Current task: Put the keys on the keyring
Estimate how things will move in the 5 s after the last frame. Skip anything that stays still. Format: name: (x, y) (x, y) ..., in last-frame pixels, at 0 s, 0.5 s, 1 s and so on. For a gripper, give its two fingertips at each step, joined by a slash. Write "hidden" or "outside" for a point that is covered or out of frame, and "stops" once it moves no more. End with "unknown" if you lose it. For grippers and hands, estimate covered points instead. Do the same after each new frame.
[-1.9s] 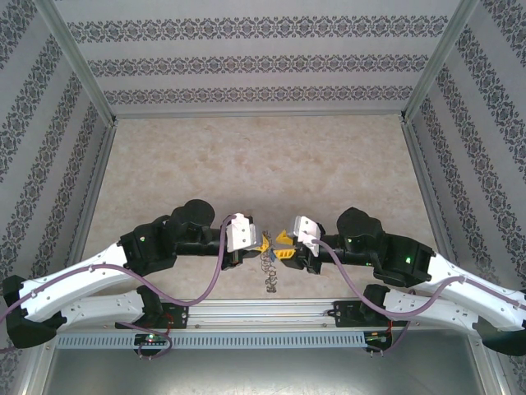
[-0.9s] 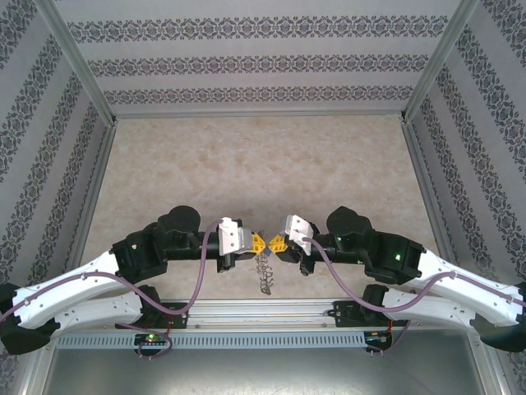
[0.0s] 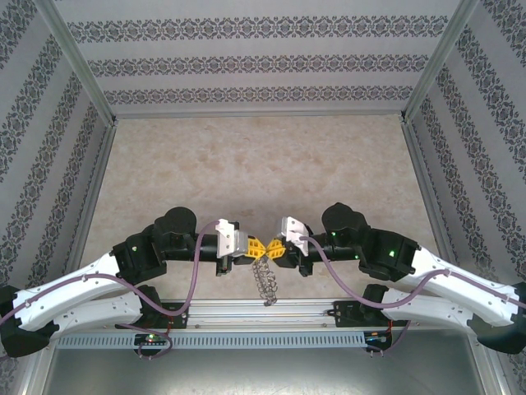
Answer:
large metal keyring disc: (263, 275) (262, 276) (262, 278) (262, 278) (263, 274) (262, 274) (262, 268) (258, 263) (257, 262) (263, 264) (267, 266)
key with blue tag: hidden hidden hidden (270, 268) (269, 268) (268, 266) (271, 260) (273, 258) (269, 259) stops
robot's left gripper: (266, 252)/(266, 252) (267, 253)/(267, 253) (267, 255)/(267, 255) (266, 255)/(266, 255) (265, 255)/(265, 255) (266, 254)/(266, 254) (267, 244)/(267, 249) (261, 240)/(262, 248) (265, 242)/(266, 250) (267, 248)/(267, 250) (265, 250)/(265, 251)
robot's right gripper: (266, 255)/(266, 252) (265, 257)/(266, 248) (277, 257)/(279, 244) (269, 257)/(270, 249) (269, 262)/(270, 249) (268, 258)/(268, 254) (272, 250)/(272, 250) (272, 248)/(272, 247) (269, 249)/(269, 248) (270, 252)/(270, 251) (266, 259)/(267, 245)

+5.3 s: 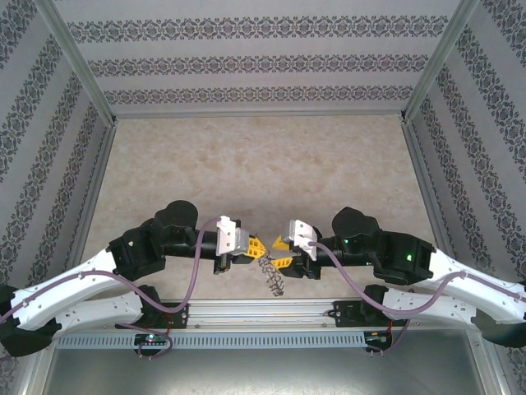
large metal keyring disc: (268, 267) (265, 268) (263, 270) (261, 271) (263, 274) (264, 273) (267, 268) (271, 250) (269, 232) (255, 218) (240, 206)
robot's left gripper: (265, 251)/(265, 252) (265, 252)/(265, 252) (266, 252)/(266, 252) (265, 251)/(265, 251) (265, 252)/(265, 252) (266, 252)/(266, 252) (268, 247)/(268, 248) (264, 239)/(266, 250) (235, 217)/(245, 232) (205, 215)/(224, 227) (201, 213)/(222, 226)
robot's right gripper: (272, 263)/(273, 249) (272, 265)/(273, 252) (268, 262)/(268, 257) (267, 261)/(267, 260) (270, 260)/(270, 258) (272, 256)/(272, 255) (274, 254)/(274, 253) (275, 234)/(276, 233) (271, 216)/(272, 215) (253, 198)/(253, 197) (244, 182)/(244, 181)

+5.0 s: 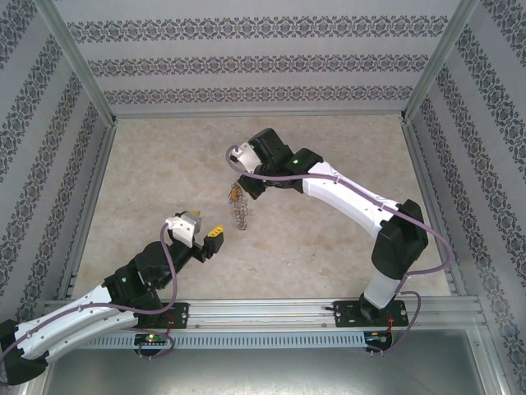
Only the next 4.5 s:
large metal keyring disc: (240, 206) (277, 206) (300, 210) (295, 212) stops
robot's left gripper: (201, 213)/(222, 226) (204, 213)/(228, 229) (212, 215)/(234, 232) (211, 215)/(234, 232) (216, 210)/(240, 230) (199, 197)/(228, 207) (163, 190)/(194, 188) (141, 191)/(172, 186) (152, 186)/(181, 186) (155, 184)/(184, 185)
robot's right gripper: (243, 182)/(244, 181) (266, 192)/(267, 192) (281, 206)/(282, 206) (272, 210)/(273, 210) (269, 217)/(279, 213) (313, 214)/(340, 204) (350, 200)/(380, 204) (342, 190)/(371, 191) (340, 178)/(368, 179) (342, 178)/(370, 179)

